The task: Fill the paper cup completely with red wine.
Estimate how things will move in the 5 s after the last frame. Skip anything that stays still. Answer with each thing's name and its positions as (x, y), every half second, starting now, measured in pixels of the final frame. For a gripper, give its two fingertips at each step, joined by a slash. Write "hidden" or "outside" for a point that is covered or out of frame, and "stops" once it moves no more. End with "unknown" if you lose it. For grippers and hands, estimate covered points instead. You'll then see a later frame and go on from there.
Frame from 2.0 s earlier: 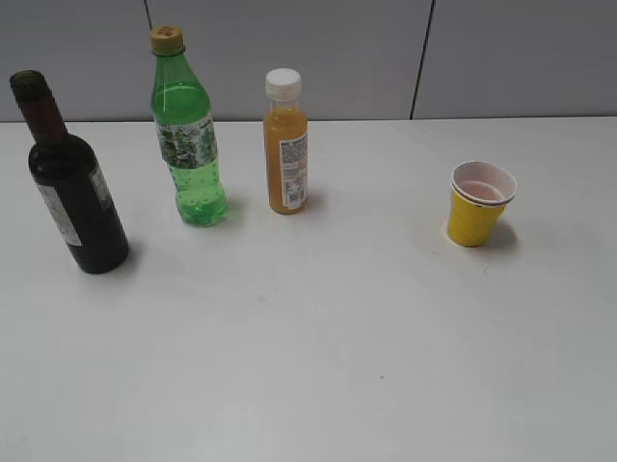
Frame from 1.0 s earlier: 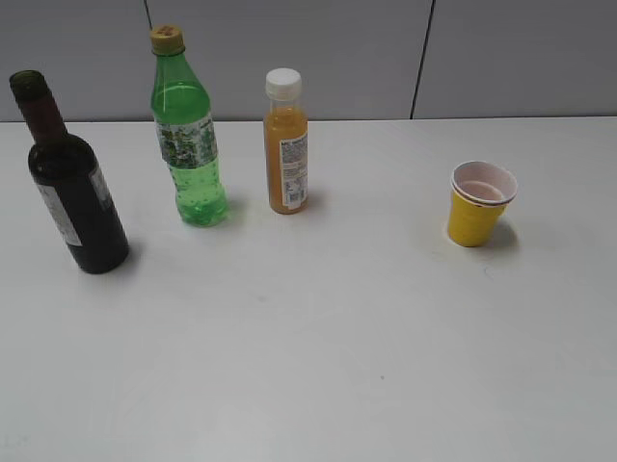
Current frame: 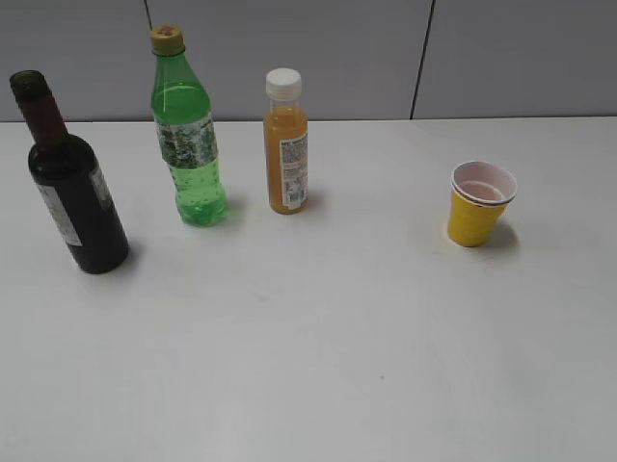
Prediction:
yellow paper cup: (480, 203) (480, 203) (480, 203) (480, 203) (480, 203) (480, 203) (480, 203) (480, 203) (480, 203) (479, 200) (456, 194)
robot's right gripper: outside outside (492, 153)/(555, 138) (484, 218)/(543, 206) (466, 247)/(519, 238) (457, 234)/(508, 227) (448, 235)/(496, 229) (438, 222)/(483, 217) (433, 214)/(475, 209) (438, 210)/(470, 207) (431, 210)/(462, 205)

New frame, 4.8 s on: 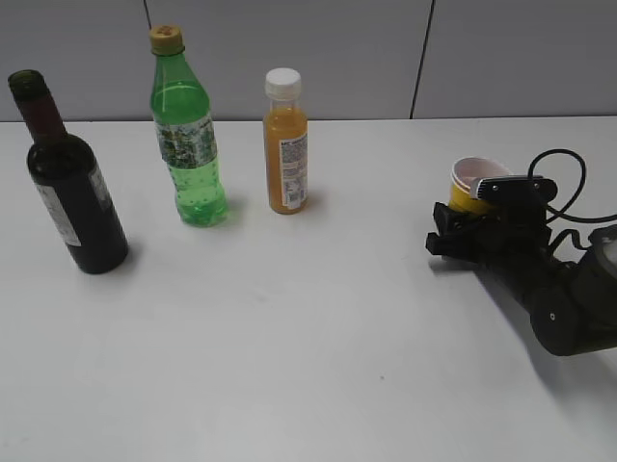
yellow paper cup: (478, 199) (423, 186) (325, 229) (297, 252) (277, 270) stops
robot's right gripper: (437, 210)/(469, 207) (378, 207)/(404, 191) (294, 273)/(298, 243) (251, 321)/(250, 288) (250, 321)/(251, 290) (266, 323)/(266, 277) (324, 327)/(314, 283) (393, 230)/(401, 194) (556, 132)/(607, 119) (554, 137)/(607, 133) outside

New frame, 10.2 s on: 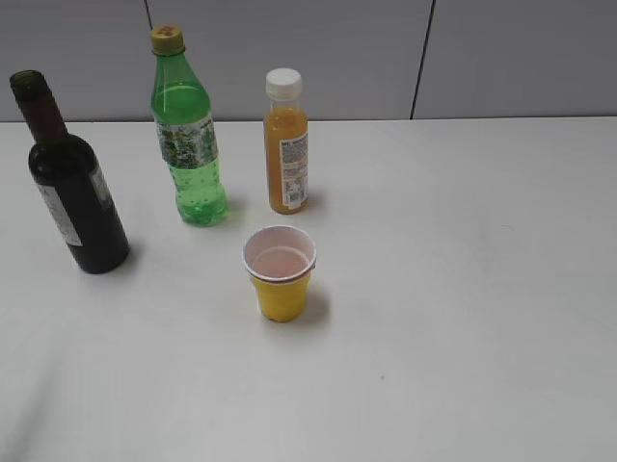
dark red wine bottle: (73, 184) (73, 184) (73, 184) (73, 184) (75, 182) (80, 177) (81, 175) (81, 174) (81, 173) (76, 181) (50, 193)
robot's left gripper: outside outside outside/(15, 184) (7, 200)/(65, 209) (37, 180)/(98, 190) (57, 180)/(115, 187) (67, 171)/(124, 176) (74, 168)/(125, 172) (77, 168)/(124, 172) (75, 170)/(122, 175) (44, 189)/(95, 195)

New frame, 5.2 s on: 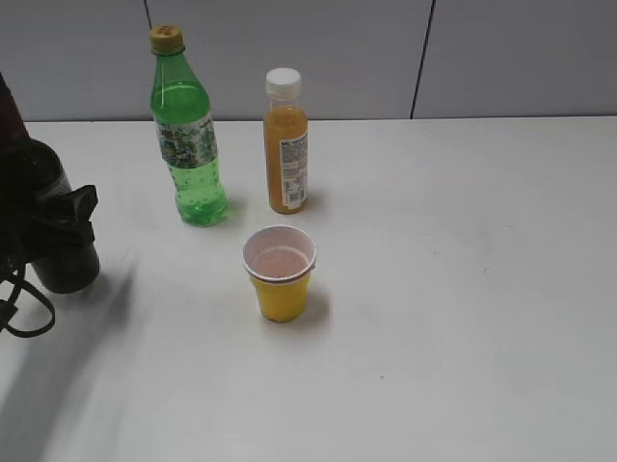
dark red wine bottle: (40, 196) (60, 194) (80, 190) (114, 170) (129, 181) (136, 191) (132, 195) (131, 202) (131, 212) stops
robot's left gripper: (35, 184)/(87, 190) (54, 182)/(111, 192) (64, 175)/(124, 193) (85, 127)/(140, 160) (128, 157)/(168, 199) (128, 155)/(162, 200) (123, 153)/(150, 200) (132, 163)/(148, 211) (136, 172)/(147, 220) (134, 173)/(142, 221) (134, 173)/(141, 221)

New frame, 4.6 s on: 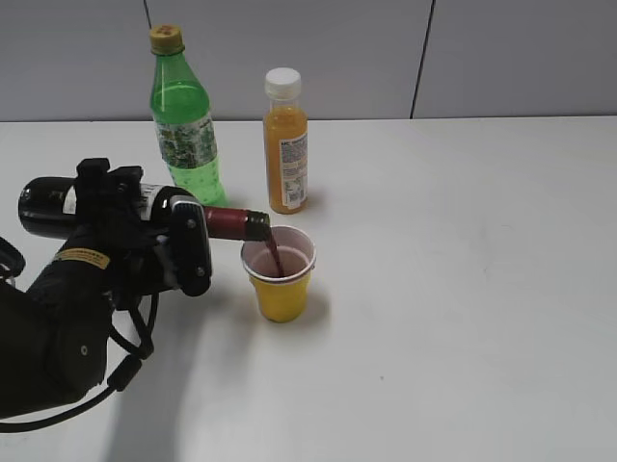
dark red wine bottle: (127, 213) (127, 213) (123, 214) (123, 214) (123, 214) (123, 214) (123, 214) (123, 214) (131, 206) (141, 196) (151, 186)
robot's left gripper: (134, 173)/(142, 221) (133, 173)/(140, 221) (130, 174)/(136, 222) (130, 174)/(136, 222) (130, 174)/(136, 222) (131, 173)/(135, 221) (130, 173)/(135, 221) (130, 173)/(135, 221) (130, 172)/(135, 220) (138, 158)/(155, 206) (150, 156)/(188, 196)

